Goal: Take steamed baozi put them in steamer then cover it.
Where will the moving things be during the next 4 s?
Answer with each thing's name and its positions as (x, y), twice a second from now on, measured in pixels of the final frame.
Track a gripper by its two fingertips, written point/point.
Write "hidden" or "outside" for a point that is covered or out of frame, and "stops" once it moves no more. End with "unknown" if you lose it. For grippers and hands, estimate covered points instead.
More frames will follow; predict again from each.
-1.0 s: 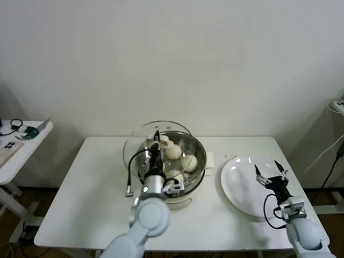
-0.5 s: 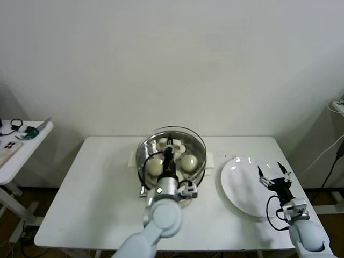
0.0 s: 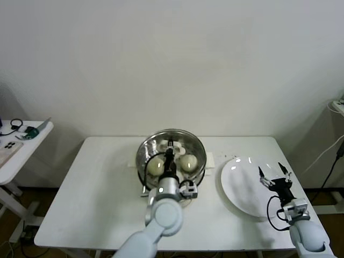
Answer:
robot's left gripper: (169, 138)/(169, 140) (170, 140)/(170, 142) (169, 141)/(170, 142) (169, 142)/(169, 143) (167, 138)/(169, 148) (159, 138)/(164, 153) (138, 139)/(148, 154) (98, 151)/(119, 160) (83, 171)/(108, 174)
robot's right gripper: (282, 165)/(261, 168) (281, 165)/(261, 168) (281, 165)/(260, 168) (280, 166)/(260, 168) (281, 166)/(260, 169) (282, 166)/(261, 168) (281, 166)/(261, 169) (283, 168)/(263, 170) (283, 172)/(262, 174)

